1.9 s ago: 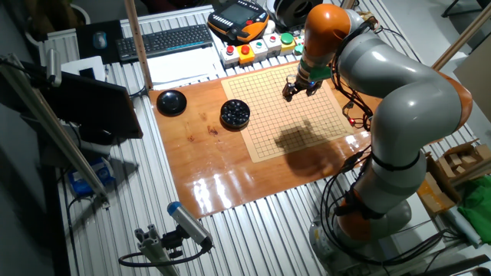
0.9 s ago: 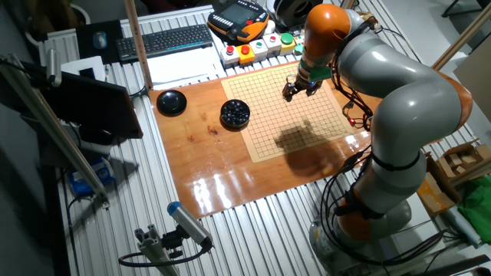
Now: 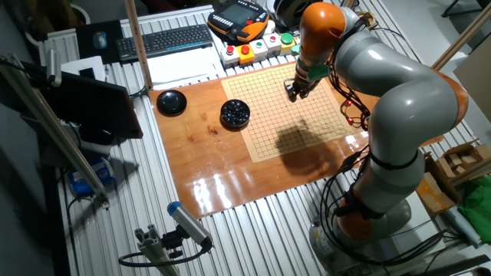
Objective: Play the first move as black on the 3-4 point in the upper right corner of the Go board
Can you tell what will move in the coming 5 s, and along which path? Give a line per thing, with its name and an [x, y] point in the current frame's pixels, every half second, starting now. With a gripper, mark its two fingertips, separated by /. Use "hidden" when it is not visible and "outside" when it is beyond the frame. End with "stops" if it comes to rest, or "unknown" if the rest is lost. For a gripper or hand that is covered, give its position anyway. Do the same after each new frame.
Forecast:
gripper: [292, 100]/[298, 98] [295, 99]/[295, 99] [291, 100]/[291, 100] [284, 101]/[284, 101] [280, 102]/[280, 102] [277, 103]/[277, 103] [274, 105]/[274, 105] [272, 106]/[272, 106] stops

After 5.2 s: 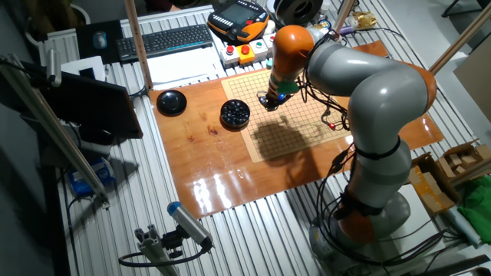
gripper: [269, 109]/[269, 109] [266, 109]/[266, 109] [261, 108]/[261, 108] [257, 108]/[257, 108] [256, 108]/[256, 108] [252, 110]/[252, 110] [248, 112]/[248, 112] [244, 115]/[244, 115] stops

